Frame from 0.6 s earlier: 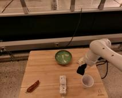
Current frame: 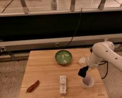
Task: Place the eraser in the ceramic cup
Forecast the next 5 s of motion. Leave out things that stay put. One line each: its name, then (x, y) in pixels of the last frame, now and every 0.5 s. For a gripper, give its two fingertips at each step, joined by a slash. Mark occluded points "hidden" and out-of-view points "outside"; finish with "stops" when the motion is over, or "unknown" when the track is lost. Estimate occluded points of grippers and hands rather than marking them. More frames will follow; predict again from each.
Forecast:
black eraser: (83, 72) (84, 73) (85, 74) (86, 75) (86, 75) (87, 76) (87, 76) (87, 77) stops
robot's right gripper: (85, 69)/(84, 68) (86, 71)/(85, 70) (87, 72)/(86, 71) (88, 73)/(87, 72) (88, 73)/(87, 72) (88, 73)/(87, 72) (89, 74)/(87, 73) (89, 74)/(88, 73) (89, 74)/(88, 73) (89, 75)/(88, 74) (91, 76)/(86, 73)

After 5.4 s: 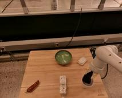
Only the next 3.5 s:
black eraser: (87, 78) (88, 78) (90, 79) (90, 79) (88, 79) (88, 79) stops
robot's right gripper: (91, 76)/(87, 73) (92, 77)/(85, 73) (94, 78)/(84, 72) (92, 78)/(85, 73) (89, 75)/(88, 75) (93, 78)/(84, 73) (94, 78)/(83, 72) (91, 76)/(86, 74)

